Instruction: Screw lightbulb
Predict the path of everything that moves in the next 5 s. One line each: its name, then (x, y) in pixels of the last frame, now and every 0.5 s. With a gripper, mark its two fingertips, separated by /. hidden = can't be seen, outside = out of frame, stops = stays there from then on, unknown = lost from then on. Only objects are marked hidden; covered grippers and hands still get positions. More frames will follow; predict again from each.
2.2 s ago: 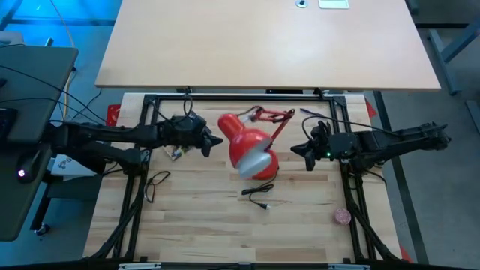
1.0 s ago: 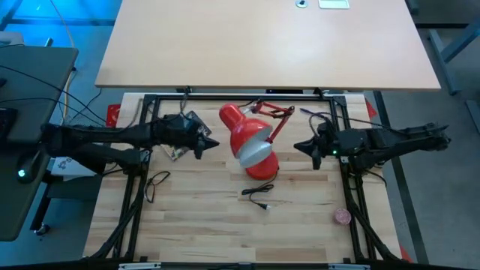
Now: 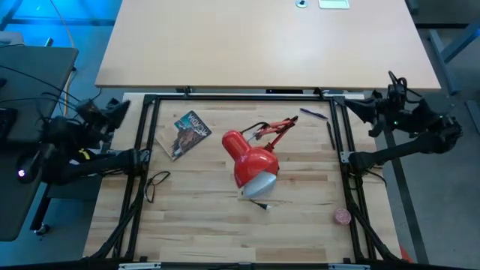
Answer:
red desk lamp: (257, 155) (256, 145) (255, 143) (255, 147) (256, 149) (255, 143) (255, 145) (256, 149) (255, 148) stops
white lightbulb: (259, 181) (255, 165) (253, 162) (254, 168) (256, 171) (253, 161) (254, 165) (255, 172) (255, 169) (254, 167) (246, 162)
robot's left gripper: (131, 102)/(131, 102) (146, 101)/(146, 101) (148, 99)/(148, 99) (145, 97)/(145, 97) (146, 90)/(145, 92) (158, 93)/(155, 97) (161, 89)/(160, 91) (183, 97)/(184, 99) (190, 102)/(192, 106) (195, 107)/(197, 110) (195, 107)/(197, 109)
robot's right gripper: (342, 102)/(342, 102) (343, 115)/(343, 115) (343, 112)/(343, 112) (343, 111)/(343, 111) (343, 110)/(343, 110) (340, 111)/(340, 111) (308, 130)/(308, 120) (286, 127)/(287, 112) (280, 112)/(277, 99) (276, 120)/(270, 109) (270, 128)/(262, 117)

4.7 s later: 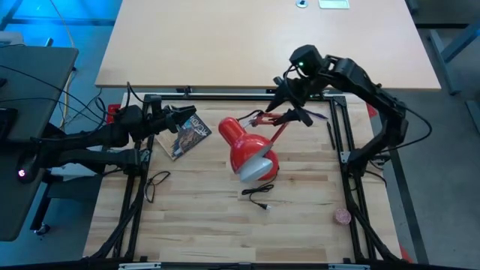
red desk lamp: (254, 146) (252, 145) (250, 135) (245, 115) (241, 99) (243, 110) (244, 124) (247, 136) (250, 150) (245, 164) (247, 167)
white lightbulb: (253, 166) (242, 160) (231, 138) (216, 98) (216, 61) (227, 52) (231, 65) (241, 73) (253, 86) (247, 106) (252, 110)
robot's left gripper: (195, 107)/(197, 109) (195, 107)/(197, 109) (194, 105)/(196, 108) (190, 102)/(191, 104) (180, 99)/(180, 101) (177, 97)/(178, 99) (176, 96)/(177, 97) (187, 104)/(190, 105) (212, 127)/(216, 129) (220, 138)/(223, 141) (222, 146)/(225, 150)
robot's right gripper: (274, 123)/(267, 112) (269, 132)/(262, 122) (259, 119)/(259, 118) (255, 92)/(255, 91) (251, 77)/(251, 76) (257, 83)/(256, 83) (256, 98)/(256, 98) (262, 110)/(262, 110) (266, 126)/(267, 126) (263, 142)/(264, 143) (262, 147)/(265, 149)

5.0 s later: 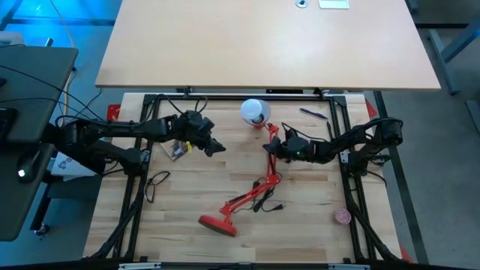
red desk lamp: (247, 167) (247, 173) (249, 175) (249, 177) (250, 181) stops
white lightbulb: (252, 110) (251, 116) (257, 117) (256, 120) (255, 123) (257, 122) stops
robot's left gripper: (222, 146)/(225, 150) (222, 145)/(225, 148) (221, 144)/(225, 147) (221, 144)/(225, 147) (221, 143)/(225, 146) (220, 139)/(224, 141) (220, 139)/(224, 141) (226, 133)/(229, 135) (230, 113)/(234, 113) (239, 114)/(243, 113) (244, 119)/(248, 117)
robot's right gripper: (262, 147)/(265, 149) (259, 157)/(263, 160) (262, 161)/(266, 163) (263, 166)/(267, 166) (264, 167)/(267, 166) (263, 166)/(270, 163) (269, 164)/(279, 161) (275, 150)/(282, 149) (278, 119)/(280, 124) (278, 112)/(278, 115) (265, 116)/(271, 122)

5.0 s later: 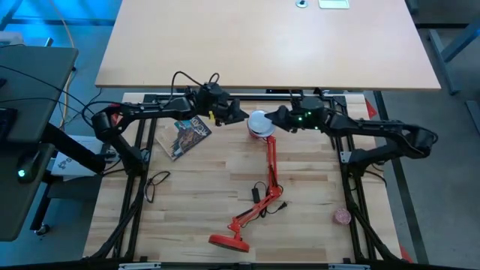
white lightbulb: (259, 121) (259, 121) (253, 119) (253, 123) (253, 124) (253, 124) (253, 124) (253, 124) (253, 124) (250, 121) (247, 119)
robot's left gripper: (244, 119)/(248, 117) (244, 119)/(249, 116) (246, 113)/(251, 110) (244, 109)/(248, 106) (222, 117)/(227, 116) (231, 134)/(231, 134) (238, 130)/(242, 128) (236, 132)/(242, 130) (240, 132)/(244, 130) (237, 128)/(239, 126) (238, 127)/(238, 127)
robot's right gripper: (265, 116)/(271, 122) (260, 115)/(265, 122) (259, 112)/(262, 120) (265, 122)/(269, 125) (269, 109)/(272, 106) (275, 109)/(275, 109) (275, 109)/(275, 109) (274, 108)/(274, 108) (272, 106)/(272, 106) (270, 108)/(270, 108) (263, 115)/(263, 115)

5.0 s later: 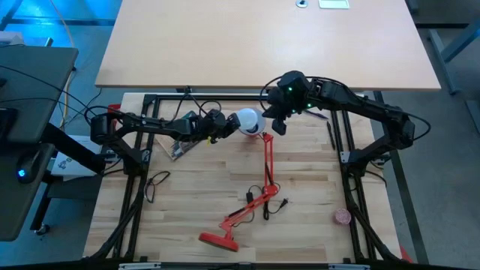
white lightbulb: (247, 119) (254, 122) stops
robot's left gripper: (238, 127)/(238, 127) (242, 127)/(242, 127) (242, 125)/(242, 125) (235, 122)/(235, 122) (230, 115)/(230, 115) (226, 112)/(226, 112) (231, 121)/(231, 121) (236, 130)/(236, 130) (236, 129)/(236, 129) (234, 126)/(234, 126) (230, 123)/(230, 123)

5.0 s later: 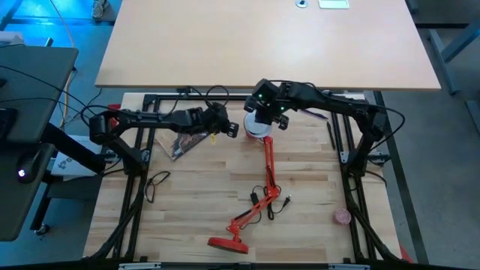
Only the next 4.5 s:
red desk lamp: (252, 181) (252, 181) (251, 179) (251, 179) (251, 179) (251, 179) (251, 179) (248, 180) (239, 182) (231, 183)
white lightbulb: (257, 123) (257, 123) (255, 120) (255, 120) (255, 120) (255, 120) (255, 120) (251, 121) (241, 122) (231, 124)
robot's left gripper: (230, 123)/(230, 123) (234, 129)/(234, 129) (239, 150)/(239, 150) (240, 156)/(240, 156) (251, 156)/(251, 156) (281, 182)/(281, 182) (279, 193)/(279, 193) (265, 201)/(265, 201) (254, 198)/(254, 198) (242, 165)/(242, 165)
robot's right gripper: (255, 121)/(255, 121) (257, 121)/(257, 121) (259, 119)/(259, 119) (256, 120)/(256, 120) (276, 102)/(276, 102) (288, 100)/(288, 100) (289, 101)/(289, 101) (291, 101)/(291, 101) (288, 98)/(288, 98) (266, 109)/(266, 109)

